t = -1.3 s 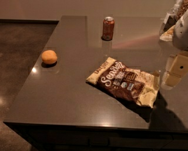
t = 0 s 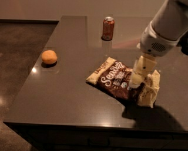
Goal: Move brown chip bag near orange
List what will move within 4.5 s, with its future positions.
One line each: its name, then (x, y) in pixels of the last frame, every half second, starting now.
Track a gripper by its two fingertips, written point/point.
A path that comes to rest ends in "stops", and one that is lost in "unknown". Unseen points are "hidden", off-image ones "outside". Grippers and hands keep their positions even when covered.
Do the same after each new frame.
brown chip bag: (125, 83) (125, 83) (125, 82) (125, 82) (120, 78) (110, 72) (100, 68) (92, 65) (87, 64) (83, 63)
robot gripper: (133, 87)/(136, 69) (121, 90)/(125, 72) (115, 91)/(118, 74) (112, 88)/(115, 77) (108, 82)/(110, 78) (99, 73)/(100, 70) (91, 68)/(92, 65) (84, 64)/(84, 62) (79, 63)/(80, 61) (74, 63)/(75, 61)

